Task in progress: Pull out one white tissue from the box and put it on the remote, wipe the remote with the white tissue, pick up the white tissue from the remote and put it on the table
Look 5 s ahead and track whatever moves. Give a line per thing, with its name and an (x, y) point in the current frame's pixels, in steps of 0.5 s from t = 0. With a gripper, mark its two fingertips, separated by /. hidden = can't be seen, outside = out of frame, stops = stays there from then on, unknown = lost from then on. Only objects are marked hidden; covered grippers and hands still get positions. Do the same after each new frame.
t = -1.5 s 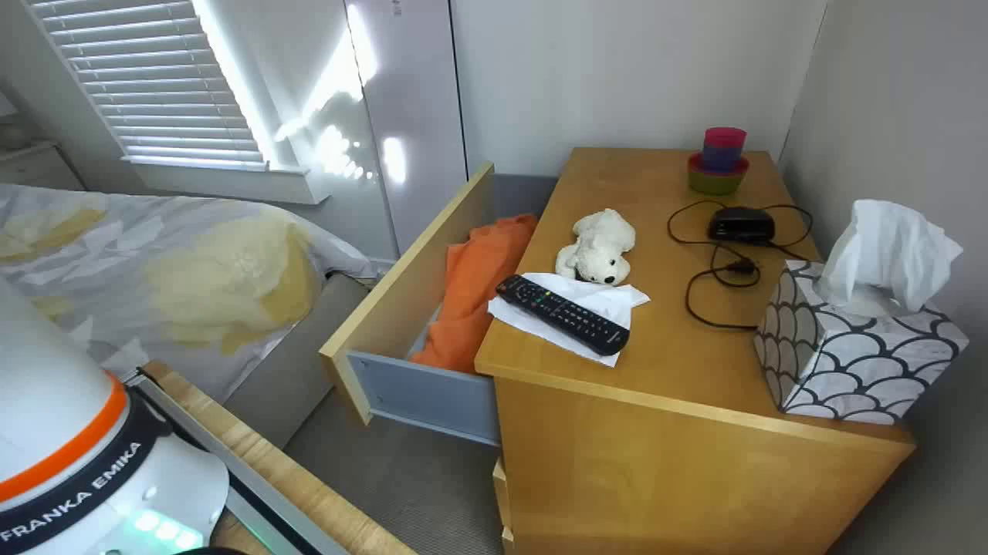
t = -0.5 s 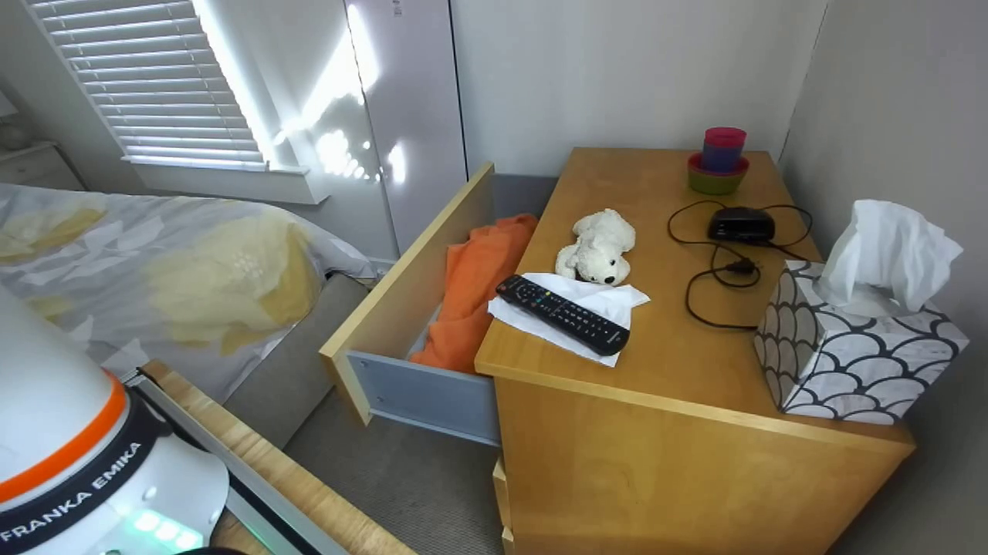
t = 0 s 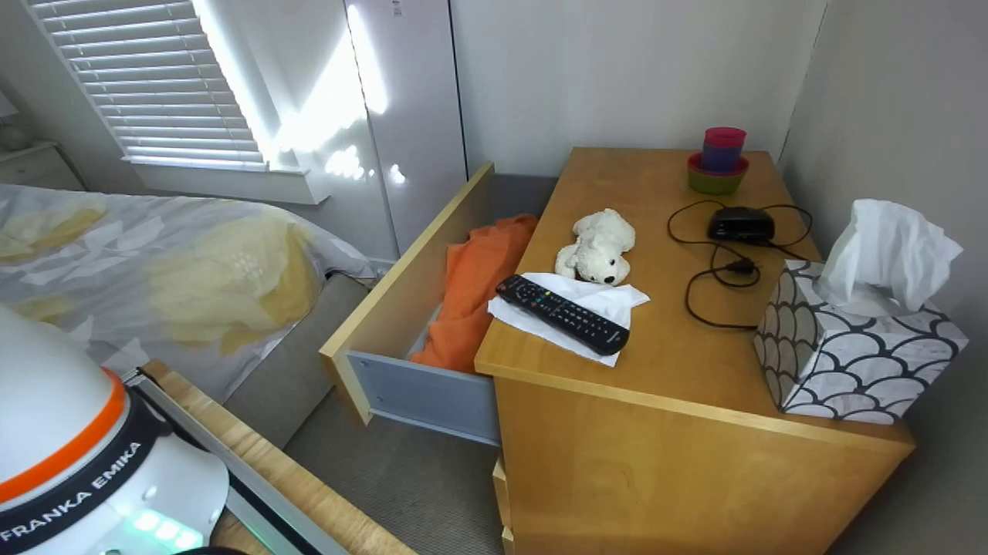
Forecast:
white tissue: (889, 257) (889, 257) (889, 257) (889, 257) (889, 257) (889, 257) (891, 257) (891, 254) (868, 217) (815, 143) (715, 152)
black-and-white patterned tissue box: (852, 347) (852, 347) (852, 347) (852, 347) (852, 347) (852, 347) (852, 347) (851, 346) (837, 331) stops
white tissue: hidden hidden hidden hidden hidden hidden hidden hidden (855, 280) (860, 257) (860, 257)
gripper: outside (763, 46)/(710, 24) (776, 57)/(724, 34) (867, 99)/(807, 73) (919, 169)/(855, 139) (923, 229)/(866, 197) (902, 247)/(881, 234) (890, 235)/(890, 235) (864, 166)/(864, 166) (820, 76)/(820, 76) (703, 75)/(703, 75)

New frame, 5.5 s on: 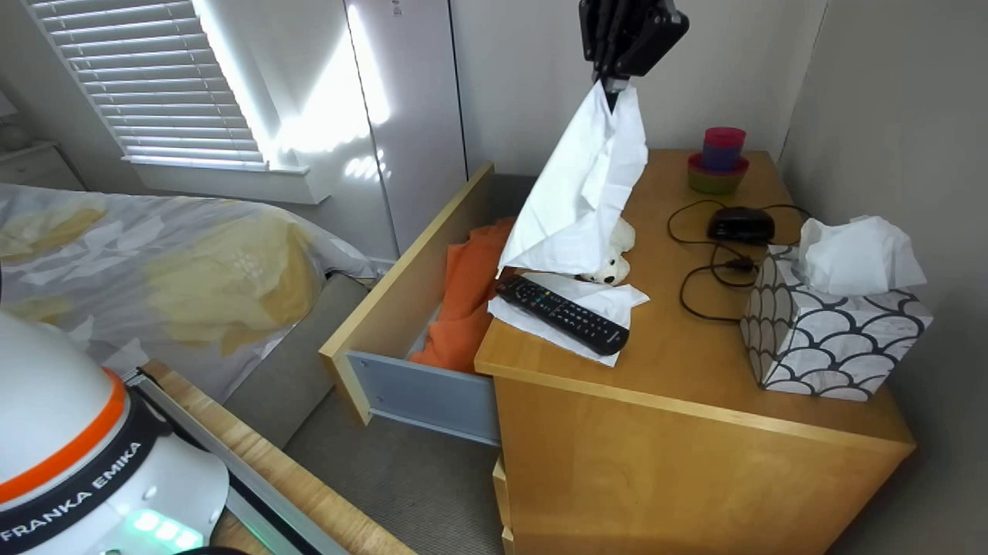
white tissue: (579, 193) (568, 216) (561, 231) (557, 231) (552, 244) (555, 271) (571, 286) (575, 297) (573, 302) (585, 308) (588, 311)
gripper: (603, 118)/(603, 118) (574, 155)/(574, 155) (574, 167)/(574, 166) (560, 166)/(559, 165) (560, 187)/(560, 187) (585, 232)/(585, 231) (621, 269)/(621, 269) (624, 307)/(624, 306) (616, 323)/(609, 318) (649, 302)/(613, 285) (625, 266)/(576, 242)

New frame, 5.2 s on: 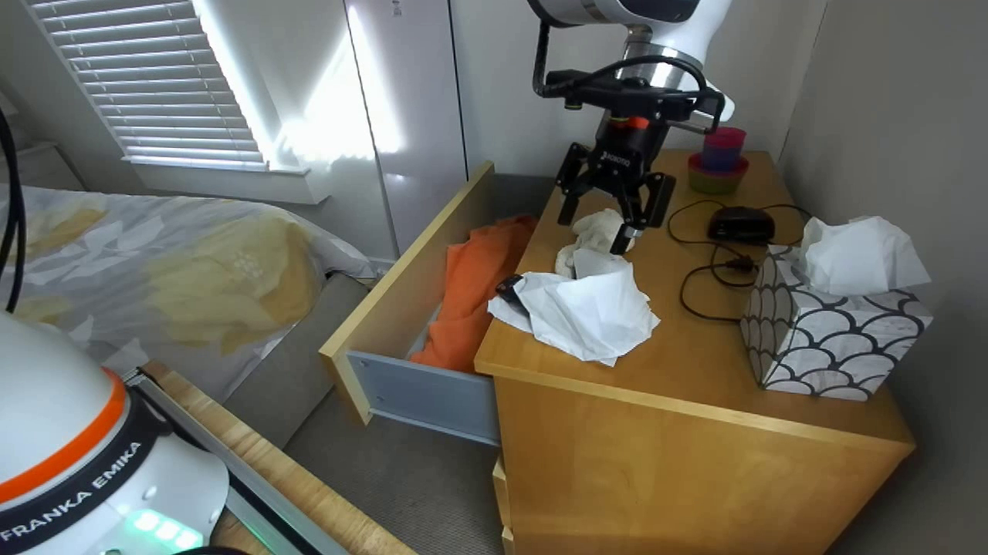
white tissue: (588, 311) (588, 311) (588, 312) (584, 313) (574, 309) (564, 306) (554, 303) (547, 301) (551, 306) (568, 315) (577, 313)
gripper: (616, 254)/(566, 228) (615, 258)/(565, 232) (615, 297)/(570, 269) (591, 301)/(575, 291) (568, 300)/(568, 300) (556, 304)/(555, 304) (541, 295)/(541, 295) (535, 292)/(534, 292) (547, 303)/(547, 303) (566, 308)/(565, 308) (585, 302)/(584, 302)

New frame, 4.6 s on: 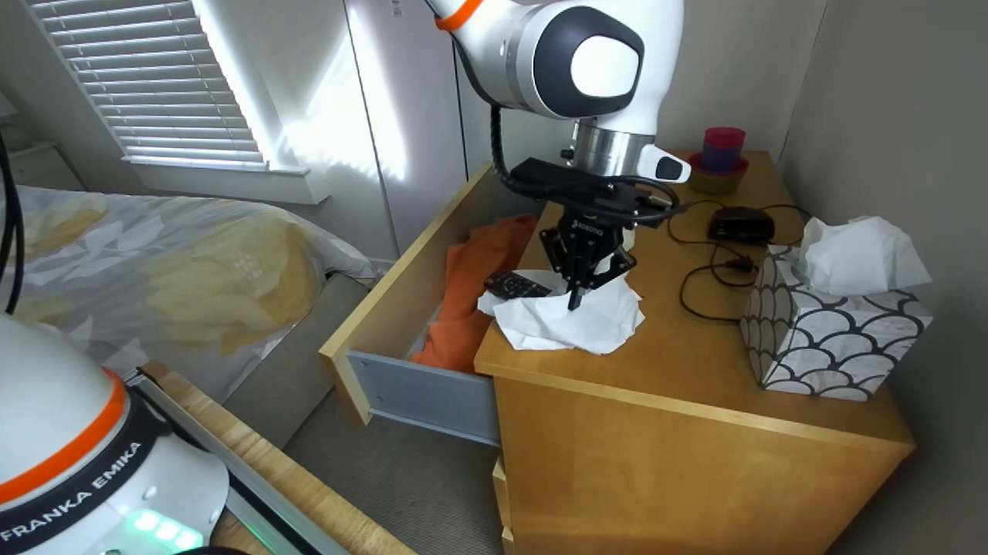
white tissue: (573, 316) (578, 312) (579, 311) (590, 320) (602, 327) (585, 318) (570, 307) (558, 299) (545, 292) (531, 284) (516, 279)
black remote control: (550, 307) (550, 307) (552, 308) (554, 308) (554, 308) (546, 303) (535, 297) (532, 295) stops
gripper: (572, 308)/(571, 307) (583, 303)/(582, 303) (576, 310)/(576, 310) (594, 317)/(593, 317) (606, 320)/(606, 319) (588, 310)/(587, 309) (572, 300)/(571, 300) (565, 295)/(565, 295) (553, 287)/(552, 287) (534, 277)/(534, 276) (514, 277)/(513, 277)

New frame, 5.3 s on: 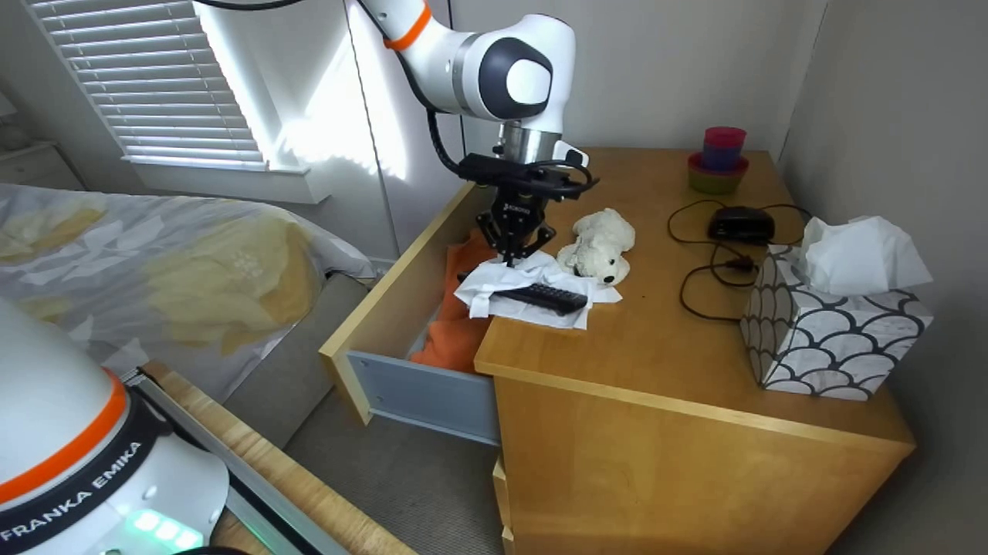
white tissue: (509, 279) (513, 282) (517, 285) (530, 299) (543, 312) (534, 312) (520, 308) (519, 307) (531, 311) (550, 318) (568, 311)
gripper: (508, 277)/(507, 277) (506, 277)/(505, 277) (517, 284)/(516, 283) (539, 295)/(538, 294) (553, 298)/(552, 298) (545, 296)/(545, 296) (521, 289)/(521, 288) (523, 292)/(522, 292) (535, 299)/(535, 299) (557, 303)/(556, 303) (578, 305)/(578, 305)

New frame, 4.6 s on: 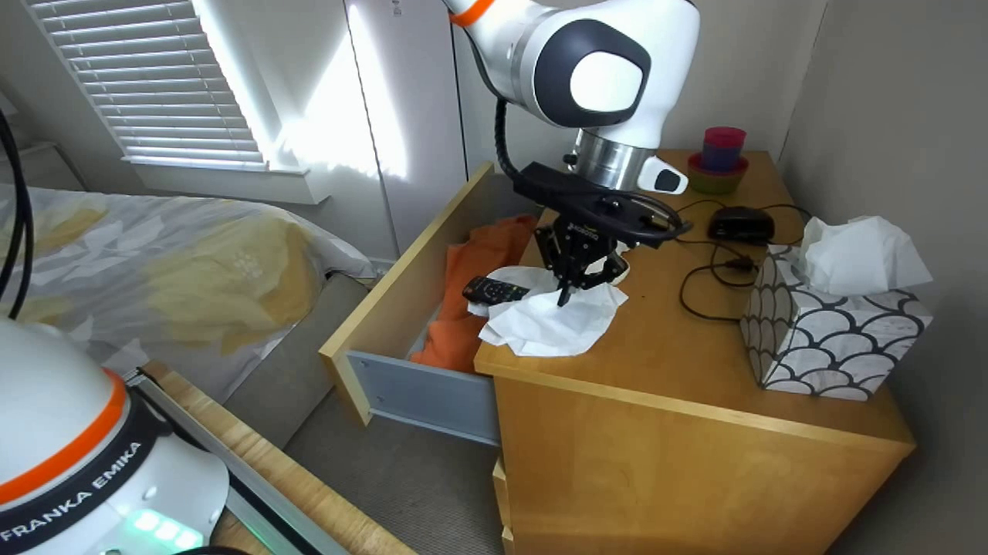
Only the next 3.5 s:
white tissue: (554, 319) (572, 309) (612, 269) (669, 216) (695, 220) (706, 231) (699, 255) (702, 273)
gripper: (561, 304)/(560, 304) (581, 304)/(580, 304) (607, 240)/(606, 239) (686, 172)/(685, 172) (728, 172)/(727, 172) (716, 205)/(715, 205) (719, 210)/(687, 215) (700, 195)/(631, 202)

